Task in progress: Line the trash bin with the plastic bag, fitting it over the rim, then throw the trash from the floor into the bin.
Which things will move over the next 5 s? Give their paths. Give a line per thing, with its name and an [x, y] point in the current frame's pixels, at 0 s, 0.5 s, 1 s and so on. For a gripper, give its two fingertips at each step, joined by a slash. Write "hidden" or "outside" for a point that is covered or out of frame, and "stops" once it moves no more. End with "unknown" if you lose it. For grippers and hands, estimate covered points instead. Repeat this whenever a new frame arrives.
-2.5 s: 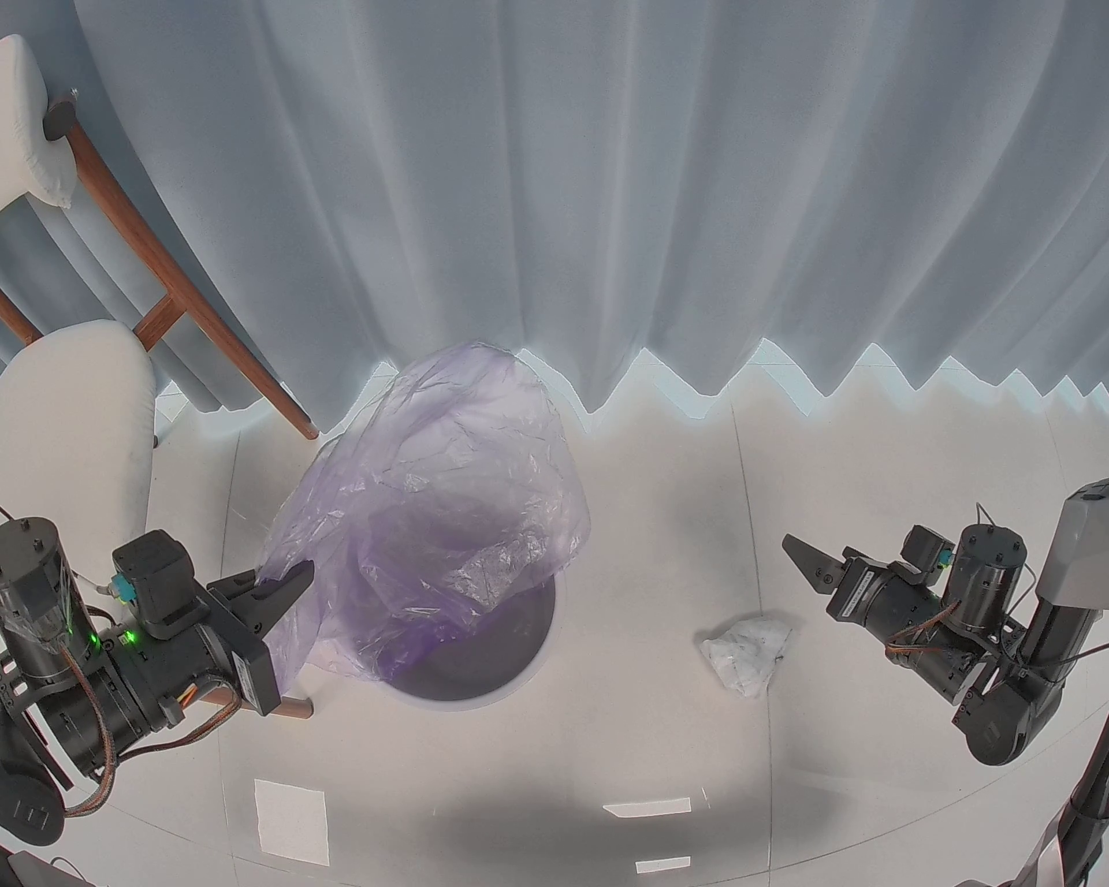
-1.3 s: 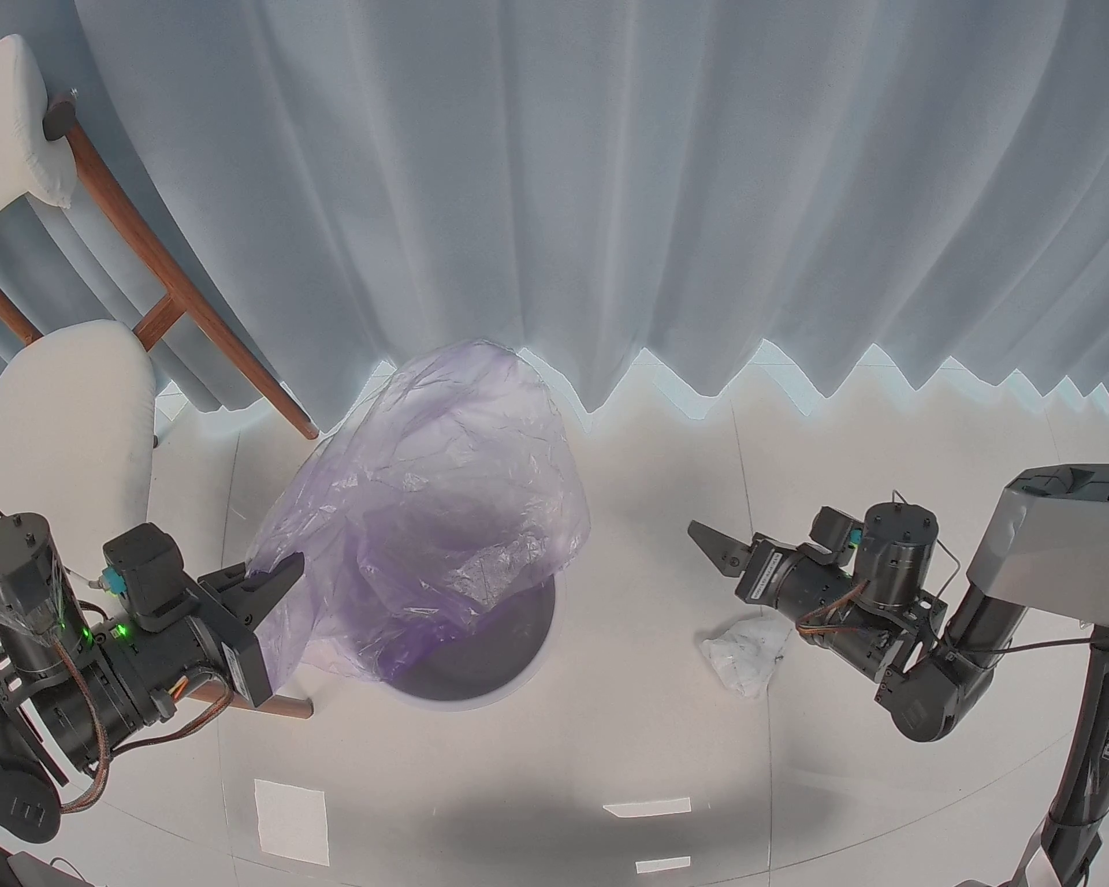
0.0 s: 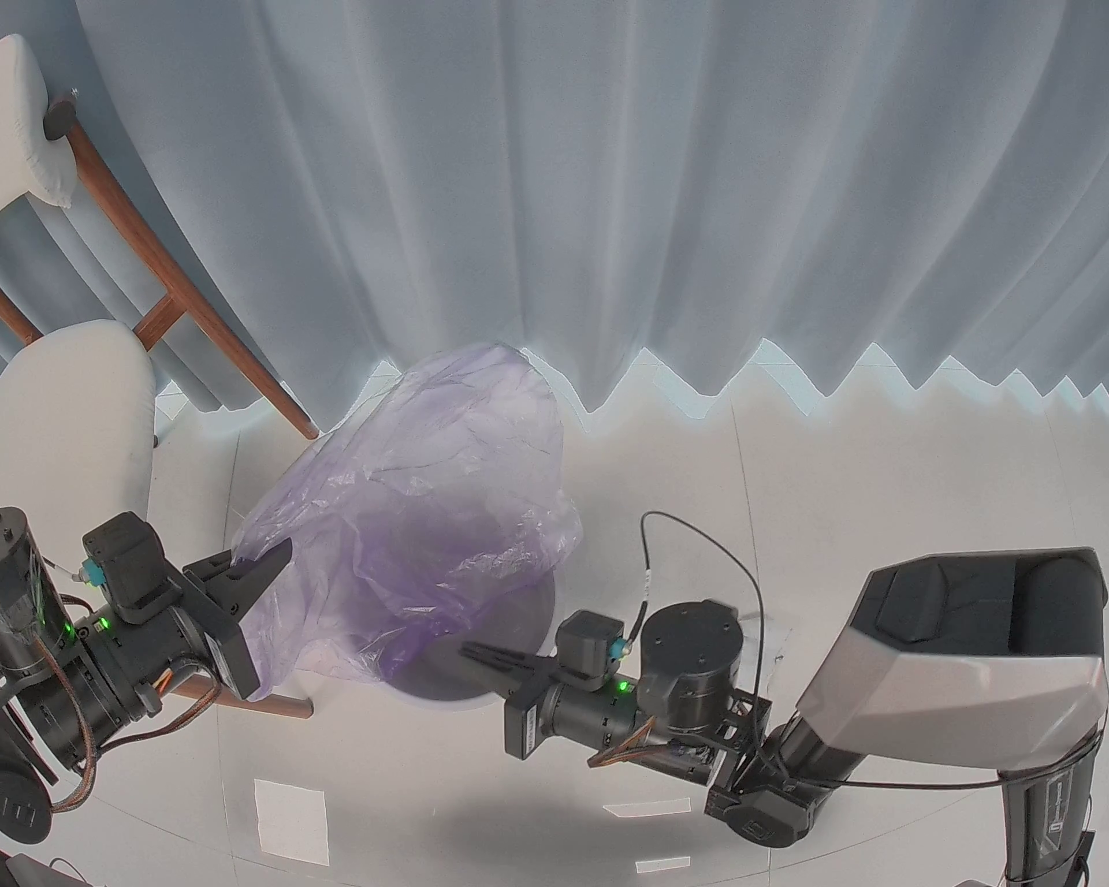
purple plastic bag: [418, 518] [418, 518] [426, 520] [435, 532] [402, 570] [429, 567] [455, 563] [475, 565] [477, 577] [471, 593] [468, 616]
robot's left gripper: [282, 542]/[287, 546] [281, 539]/[287, 542] [313, 561]/[319, 565] [332, 593]/[337, 598] [324, 586]/[330, 591] [343, 598]/[349, 603] [374, 572]/[380, 576] [432, 583]/[439, 587] [444, 596]/[451, 600] [450, 637]/[457, 641] [459, 674]/[465, 678]
robot's right gripper: [465, 655]/[470, 652] [509, 610]/[513, 607] [631, 471]/[636, 470] [541, 499]/[547, 497] [408, 606]/[413, 604] [452, 599]/[457, 597] [527, 631]/[532, 629] [620, 585]/[625, 583] [672, 595]/[676, 593] [660, 608]/[664, 607] [624, 614]/[648, 616]

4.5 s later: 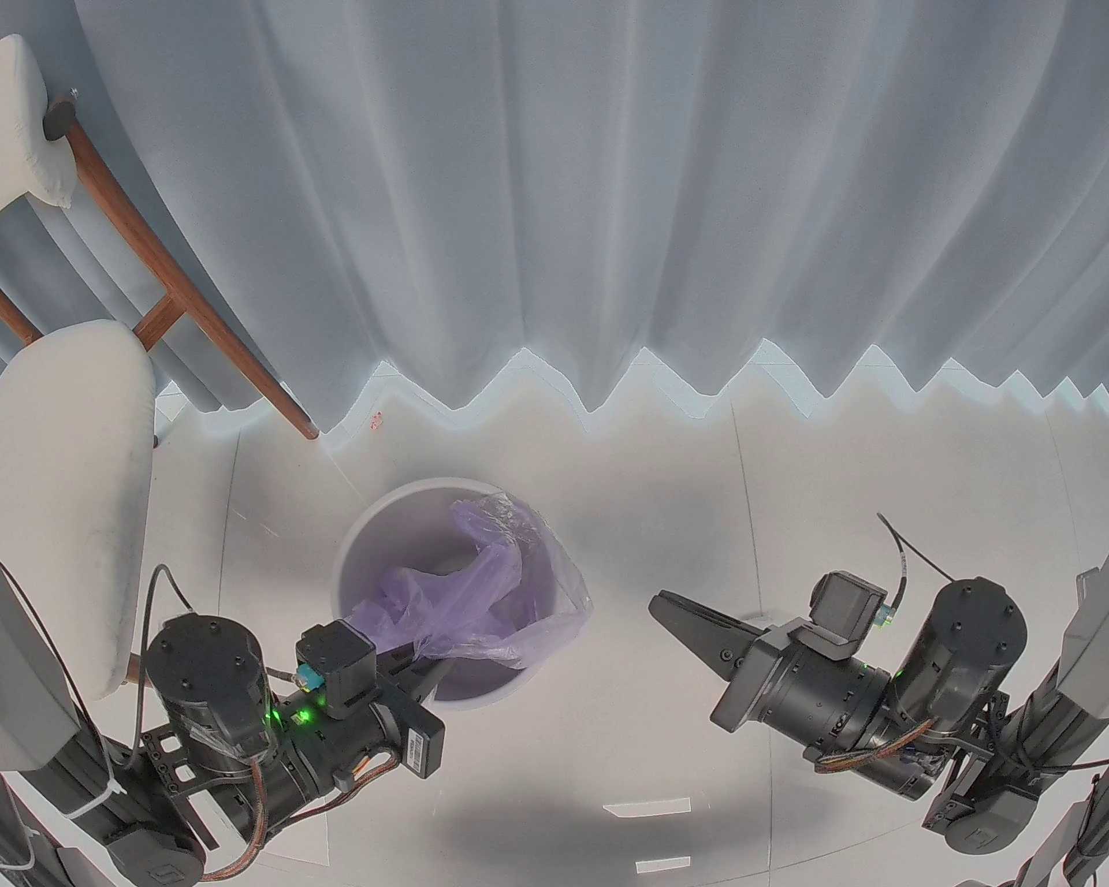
purple plastic bag: [471, 593] [468, 616] [466, 637] [468, 652] [476, 666] [488, 672] [490, 674] [492, 670] [492, 672] [486, 683] [483, 690]
robot's left gripper: [450, 637]/[457, 641] [459, 674]/[465, 678] [453, 714]/[459, 719] [467, 739]/[473, 745] [485, 753]/[490, 760] [501, 763]/[507, 770] [502, 752]/[508, 759] [499, 751]/[504, 758] [489, 748]/[499, 761] [344, 582]/[443, 673] [305, 561]/[394, 656]
robot's right gripper: [660, 608]/[664, 607] [624, 614]/[648, 616] [592, 642]/[661, 650] [586, 686]/[660, 690] [576, 723]/[651, 721] [567, 699]/[640, 700] [580, 696]/[627, 700] [595, 677]/[599, 677] [603, 670]/[606, 671] [603, 681]/[607, 681] [605, 688]/[609, 688]

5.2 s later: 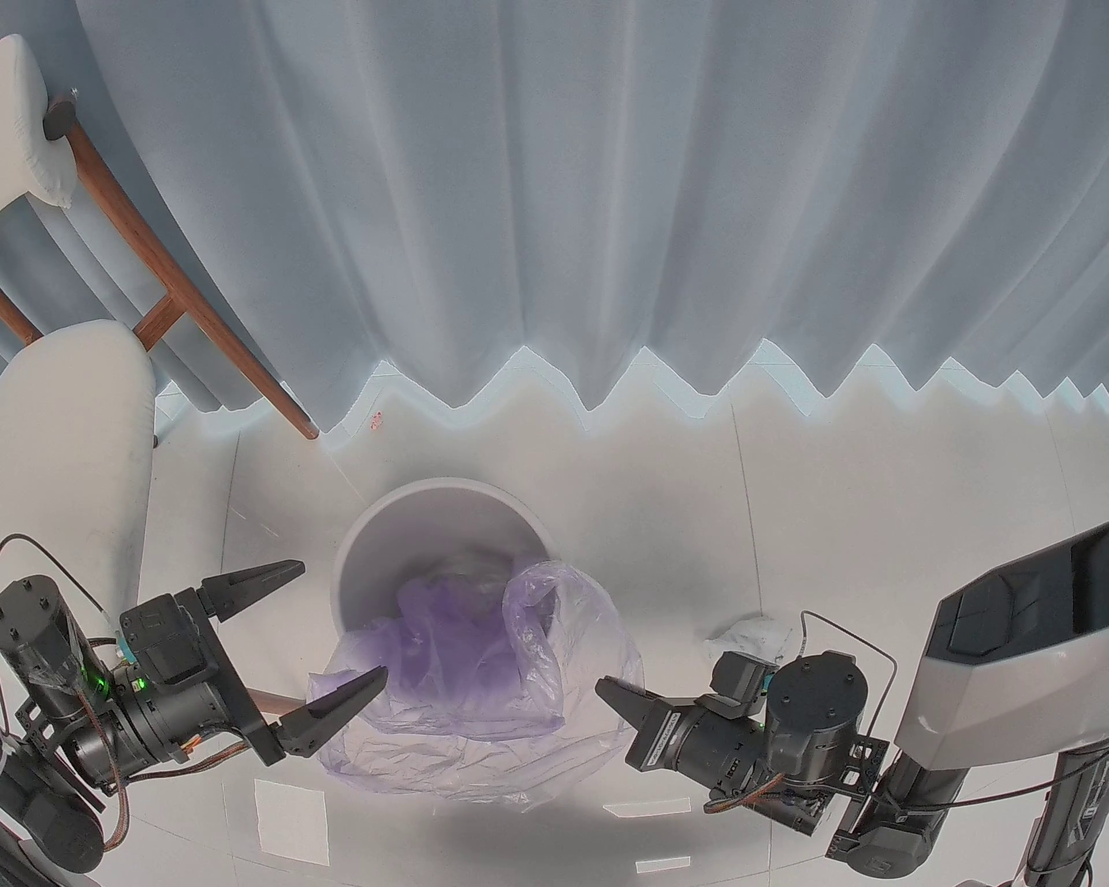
purple plastic bag: [483, 691] [482, 695] [482, 696] [482, 696] [484, 698] [489, 703] [493, 699] [497, 702] [485, 692] [464, 667] [453, 662]
robot's left gripper: [300, 569]/[379, 671] [309, 642]/[376, 746] [323, 654]/[387, 756] [347, 648]/[409, 748] [378, 652]/[434, 745] [403, 698]/[406, 703] [428, 661]/[432, 666] [485, 671]/[489, 675] [401, 619]/[406, 622] [313, 524]/[318, 525] [303, 514]/[308, 514]
robot's right gripper: [604, 688]/[608, 688] [604, 692]/[608, 692] [604, 697]/[608, 697] [603, 698]/[607, 698] [603, 698]/[607, 698] [602, 700]/[606, 700] [600, 701]/[604, 701] [596, 704]/[600, 704] stops

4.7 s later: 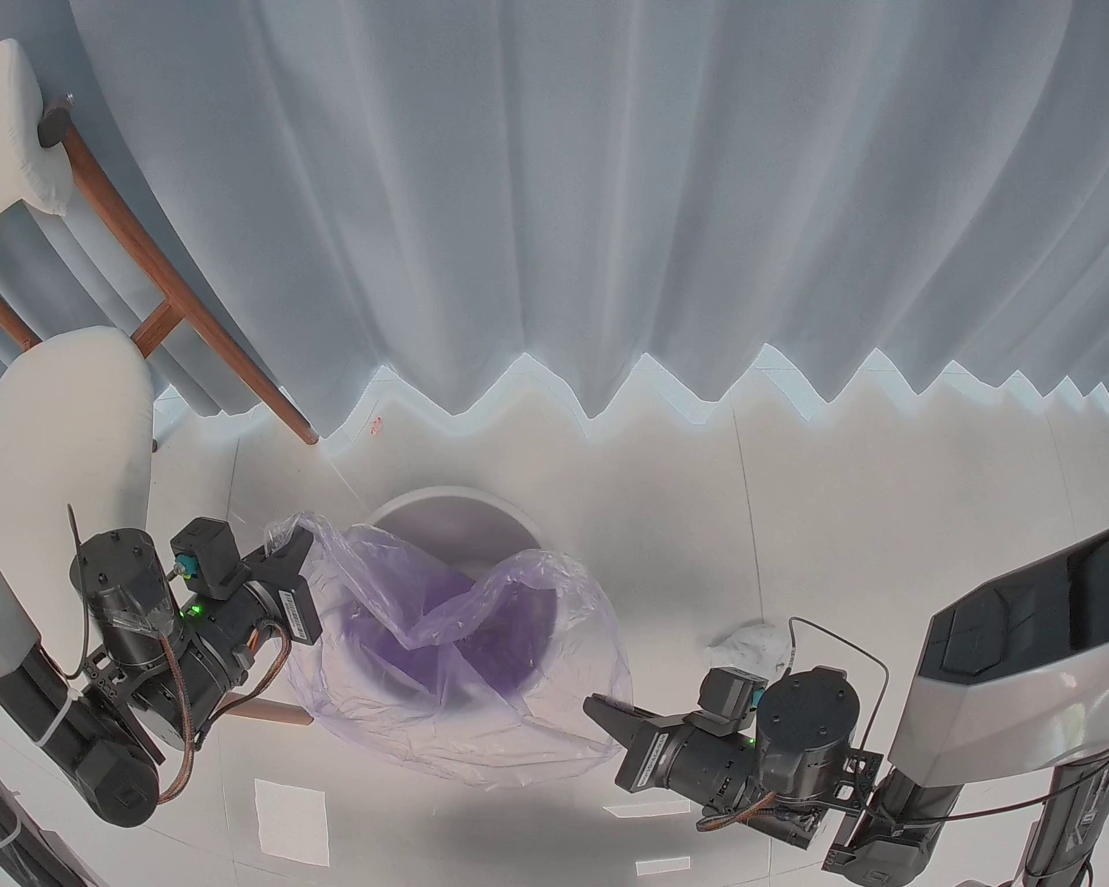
purple plastic bag: [454, 655] [452, 667] [449, 679] [447, 691] [445, 698] [437, 662] [437, 670] [452, 681] [440, 628] [435, 612] [435, 611]
robot's left gripper: [303, 531]/[308, 532] [300, 511]/[305, 512] [302, 519]/[306, 519] [298, 561]/[301, 560] [287, 574]/[290, 573] [317, 492]/[321, 491] [345, 606]/[349, 606] [342, 653]/[347, 653] [279, 583]/[282, 582] [248, 579]/[251, 577] [258, 606]/[262, 605]
robot's right gripper: [592, 705]/[596, 705] [593, 698]/[597, 698] [593, 692]/[597, 692] [592, 691]/[596, 691] [594, 684]/[598, 684] [567, 630]/[571, 629] [526, 630]/[530, 629] [552, 611]/[555, 609] [580, 501]/[583, 500] [597, 500]/[600, 499] [607, 551]/[611, 550]

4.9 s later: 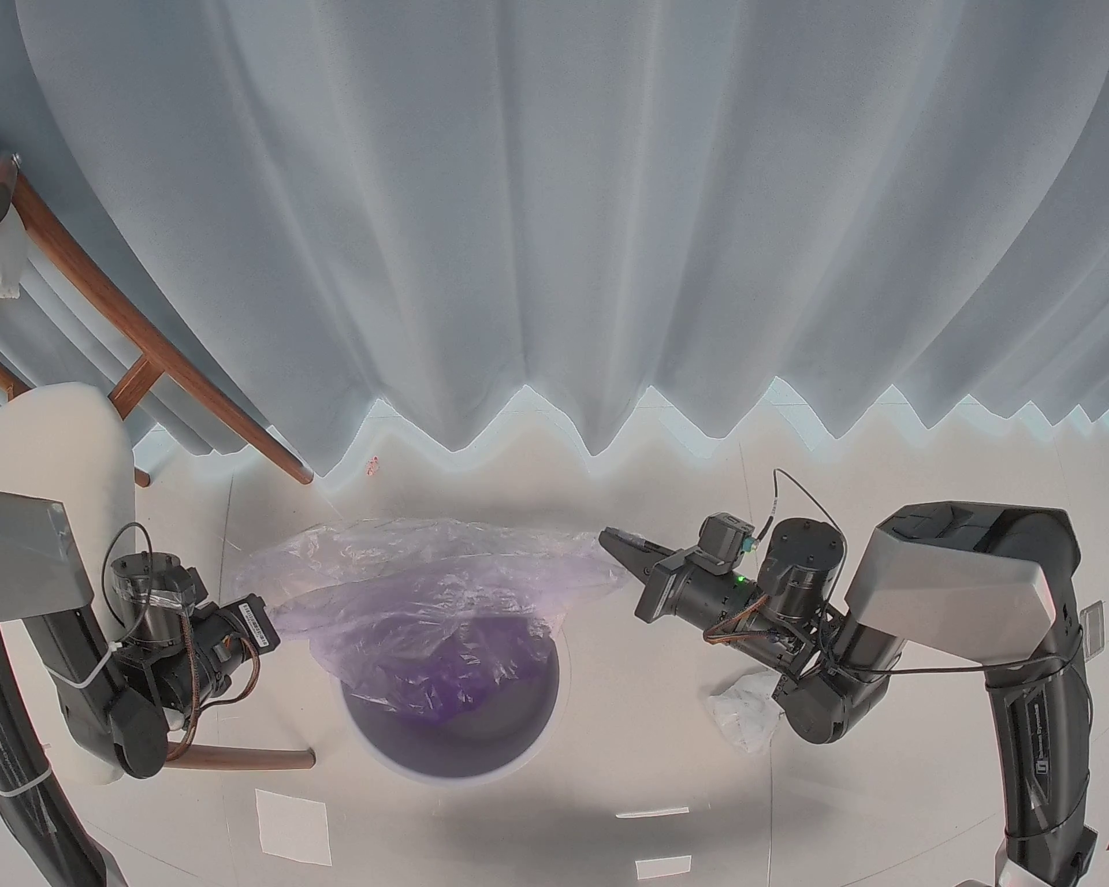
purple plastic bag: [433, 608] [442, 624] [437, 606] [442, 605] [447, 604] [451, 606] [452, 621] [452, 631] stops
robot's left gripper: [255, 604]/[259, 603] [266, 637]/[270, 636] [262, 574]/[266, 573] [244, 490]/[248, 489] [252, 551]/[255, 550] [255, 588]/[259, 587] [265, 616]/[269, 616] [264, 628]/[268, 628] [226, 631]/[305, 629] [216, 604]/[301, 605] [203, 561]/[296, 567]
robot's right gripper: [606, 539]/[609, 538] [620, 608]/[623, 607] [619, 538]/[622, 537] [617, 450]/[620, 449] [635, 489]/[638, 488] [640, 539]/[643, 538] [643, 611]/[646, 610] [639, 621]/[643, 619] [634, 622]/[643, 618] [627, 638]/[686, 621] [628, 667]/[678, 668]

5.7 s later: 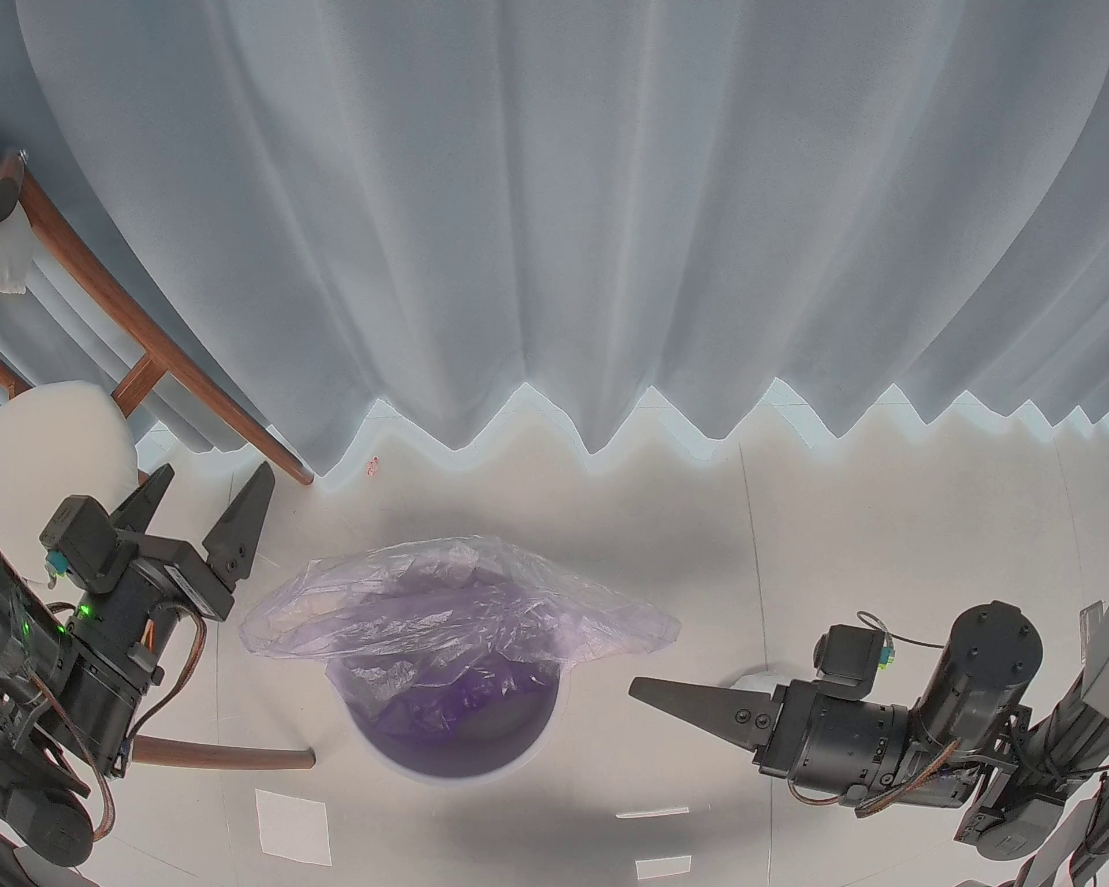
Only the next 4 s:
robot's left gripper: [171, 471]/[264, 473] [159, 451]/[252, 453] [156, 434]/[241, 420] [254, 458]/[298, 412] [263, 498]/[327, 490] [261, 532]/[337, 552] [252, 529]/[328, 549] [250, 530]/[327, 552] [252, 553]/[331, 579]
robot's right gripper: [640, 691]/[671, 708] [636, 714]/[678, 733] [584, 675]/[649, 710] [487, 695]/[574, 730] [427, 672]/[510, 720] [423, 692]/[503, 735] [422, 679]/[499, 724] [417, 624]/[488, 677] [467, 644]/[471, 647]

